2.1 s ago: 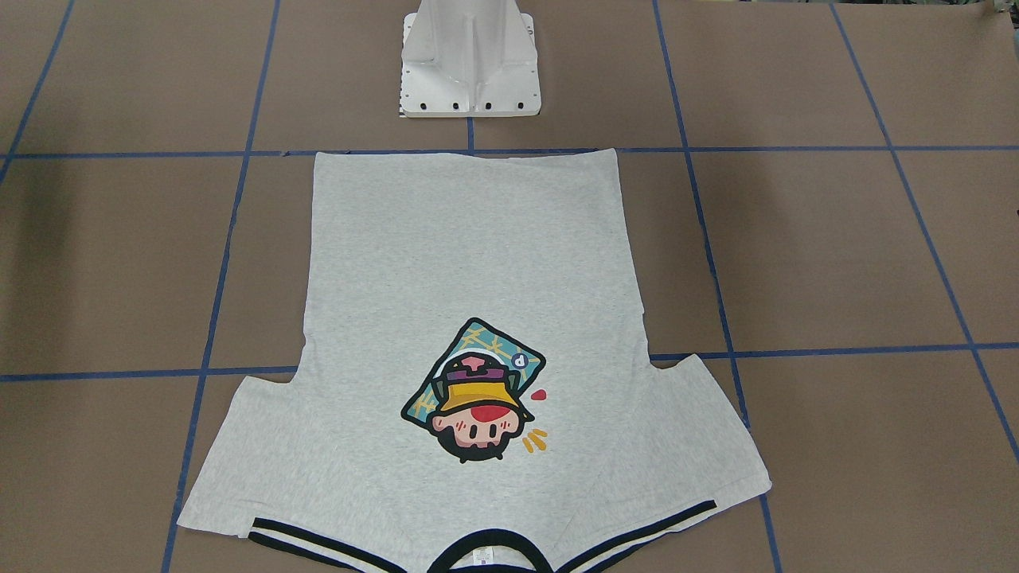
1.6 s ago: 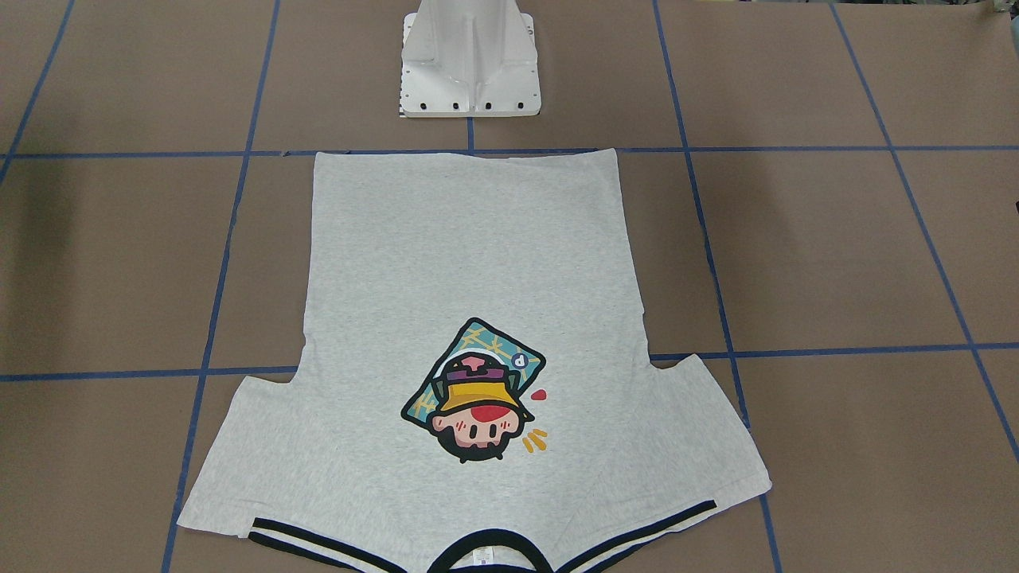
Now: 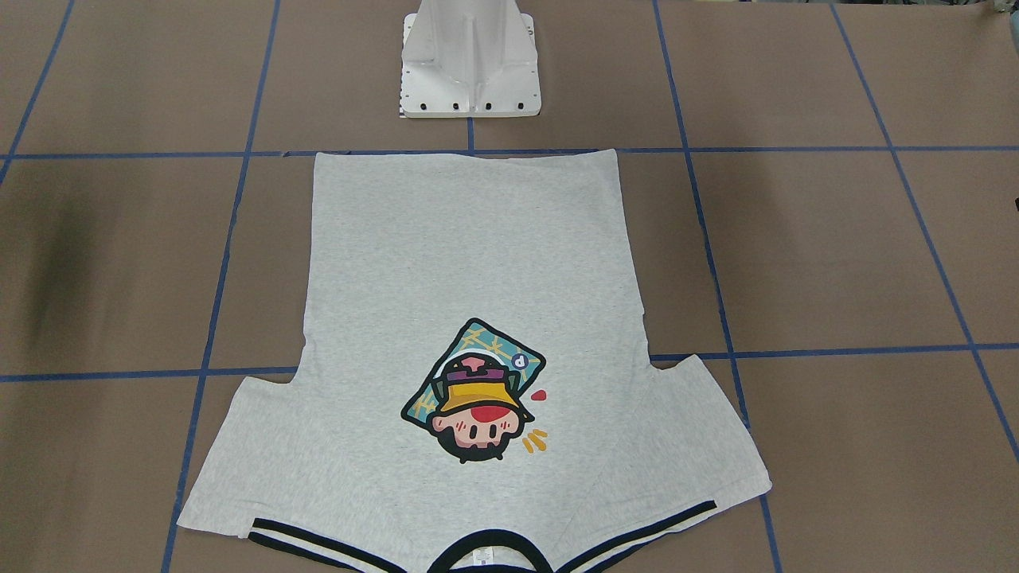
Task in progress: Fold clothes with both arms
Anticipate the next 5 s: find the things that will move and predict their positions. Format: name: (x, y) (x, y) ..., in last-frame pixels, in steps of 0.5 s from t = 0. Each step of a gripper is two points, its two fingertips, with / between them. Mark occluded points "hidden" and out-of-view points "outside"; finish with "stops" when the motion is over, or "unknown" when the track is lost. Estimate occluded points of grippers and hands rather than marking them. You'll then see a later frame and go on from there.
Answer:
robot's right gripper: outside (88, 452)/(26, 450) (169, 500)/(111, 494) (199, 517)/(147, 508) (201, 523)/(166, 516) (200, 523)/(176, 518) (194, 522)/(194, 522) (277, 517)/(277, 517) (353, 507)/(353, 507) (354, 512)/(354, 512) (370, 514)/(345, 508)

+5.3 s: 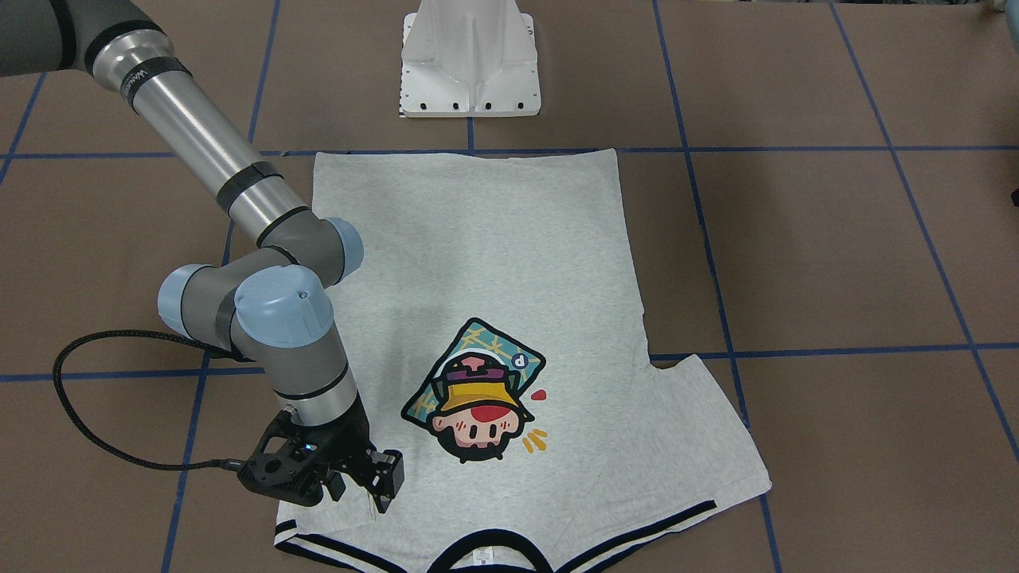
robot's left gripper: outside/(1015, 212) (1010, 298)/(944, 281) (882, 362)/(827, 355) (823, 420)/(774, 418) (794, 457)/(752, 456) (781, 470)/(749, 469) (773, 472)/(749, 472) (759, 476)/(759, 476) (722, 476)/(722, 476) (613, 457)/(613, 457) (600, 488)/(599, 488)
robot's right gripper: (387, 496)/(341, 485) (328, 423)/(271, 412) (236, 336)/(185, 332) (211, 309)/(162, 306) (204, 306)/(155, 303) (202, 306)/(153, 303) (202, 305)/(153, 302) (200, 305)/(151, 303) (197, 306)/(149, 302) stops

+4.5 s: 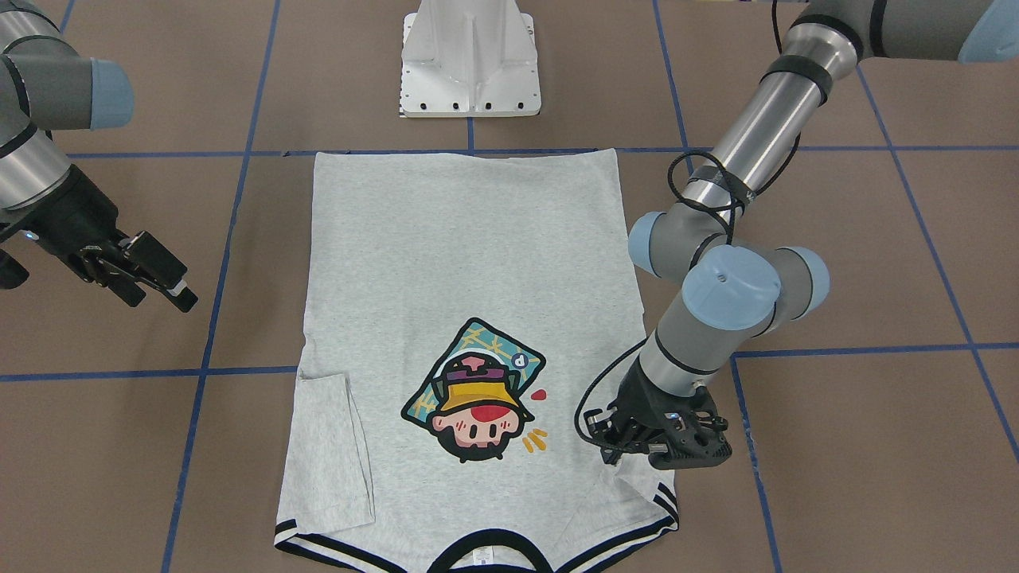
robot's left gripper: (609, 460)/(609, 460) (599, 488)/(599, 488) (604, 478)/(569, 479) (611, 409)/(569, 404) (631, 317)/(590, 308) (633, 254)/(591, 243) (636, 237)/(595, 226) (634, 234)/(591, 221) (632, 230)/(589, 216) stops
robot's right gripper: (192, 307)/(144, 303) (193, 310)/(144, 306) (205, 319)/(155, 312) (233, 294)/(181, 279) (259, 234)/(215, 216) (298, 184)/(262, 162) (312, 161)/(283, 136) (305, 155)/(282, 127) (326, 149)/(302, 123) (333, 156)/(310, 133) (329, 160)/(310, 140)

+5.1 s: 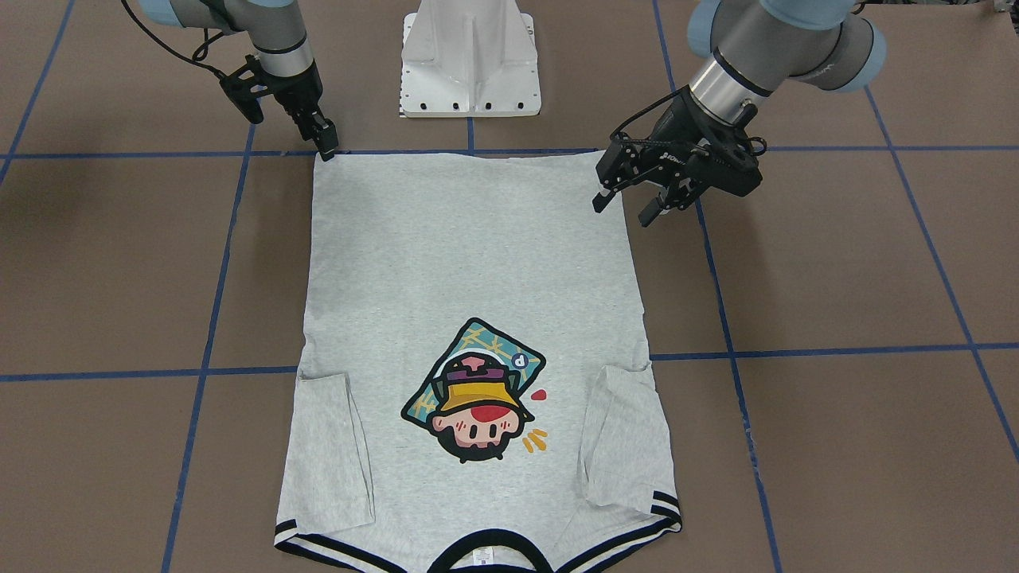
robot's left gripper: (639, 225)/(596, 211) (641, 225)/(598, 212) (644, 226)/(602, 213) (647, 223)/(605, 212) (626, 197)/(589, 194) (627, 173)/(595, 178) (620, 153)/(593, 161) (618, 153)/(595, 160) (617, 155)/(603, 160) (608, 153)/(608, 154) (592, 118)/(591, 118)
robot's right gripper: (329, 160)/(310, 140) (328, 157)/(320, 149) (327, 154)/(327, 154) (323, 151)/(323, 151) (326, 140)/(325, 139) (326, 138)/(326, 138) (325, 139)/(325, 139) (326, 138)/(326, 138) (326, 137)/(326, 137) (326, 138)/(326, 137) (325, 120)/(325, 120)

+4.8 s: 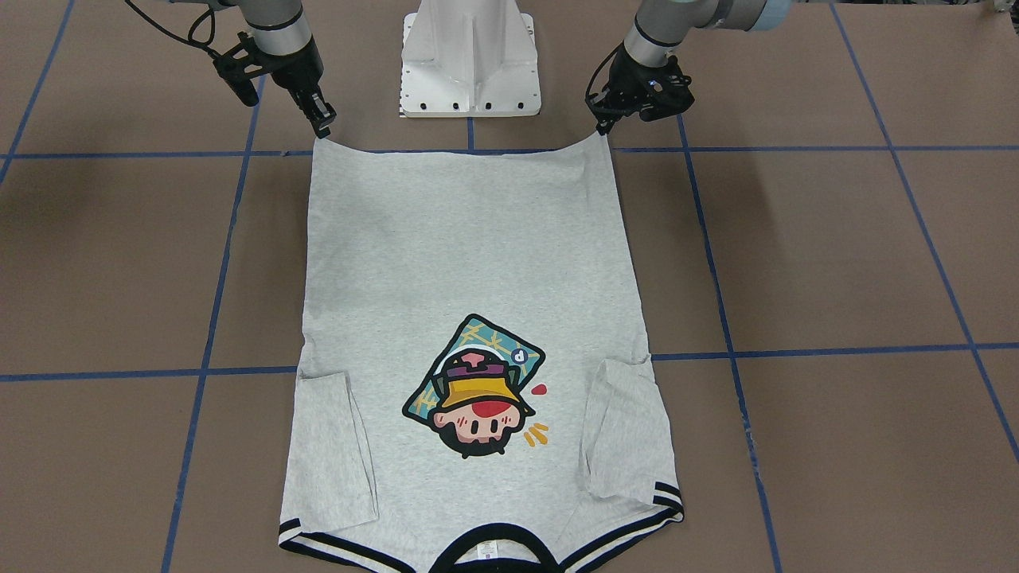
grey printed T-shirt: (478, 368) (470, 343) (463, 319) (459, 318) (462, 346) (463, 370) (463, 376) stops
robot's left gripper: (597, 129)/(597, 129) (586, 101)/(585, 101) (578, 65)/(578, 65) (591, 139)/(591, 139) (625, 249)/(625, 249) (646, 323)/(645, 323) (648, 379)/(647, 379) (657, 398)/(656, 398) (687, 408)/(663, 412) (696, 412)/(669, 416) (685, 399)/(658, 402)
robot's right gripper: (325, 133)/(325, 133) (322, 85)/(322, 85) (303, 70)/(303, 70) (293, 131)/(293, 131) (280, 247)/(280, 247) (279, 370)/(279, 370) (274, 427)/(273, 427) (272, 440)/(272, 439) (280, 456)/(262, 437) (289, 428)/(247, 391) (316, 323)/(286, 290)

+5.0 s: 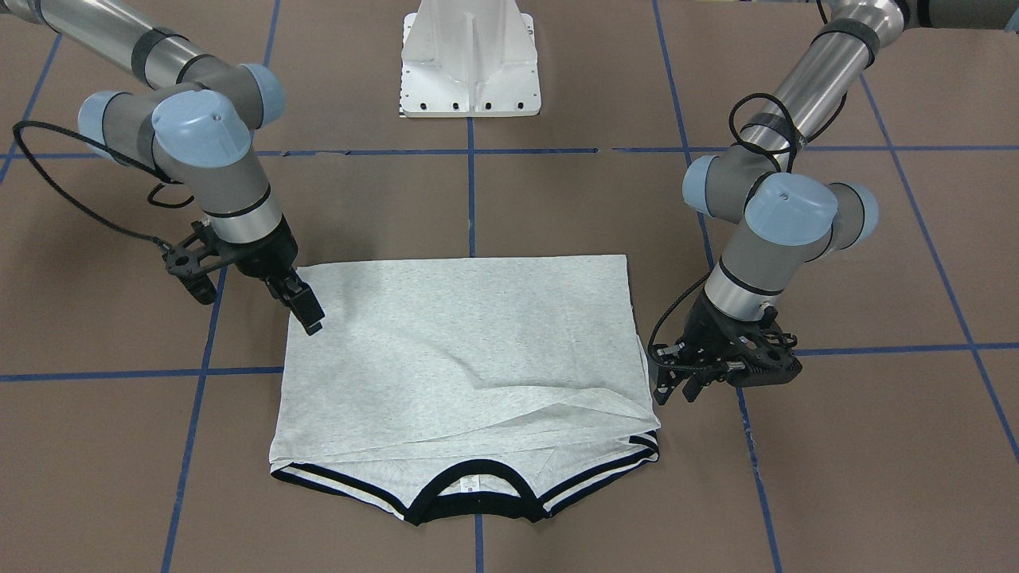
grey printed T-shirt: (463, 379) (463, 379) (460, 372) (447, 350) (434, 329) (420, 299) (405, 259) (393, 226) stops
robot's left gripper: (685, 400)/(658, 402) (684, 398)/(656, 400) (683, 397)/(656, 399) (682, 397)/(655, 399) (676, 389)/(648, 390) (653, 317)/(625, 316) (624, 246)/(594, 247) (594, 206)/(567, 213) (588, 203)/(563, 211) (578, 201)/(557, 208) (574, 206)/(561, 210)
robot's right gripper: (316, 326)/(285, 293) (322, 295)/(294, 264) (317, 292)/(297, 267) (305, 280)/(304, 278) (300, 244)/(299, 243) (309, 118)/(309, 117) (323, 42)/(310, 32) (323, 112)/(290, 81) (284, 197)/(254, 165) (280, 220)/(251, 187) (281, 227)/(252, 193)

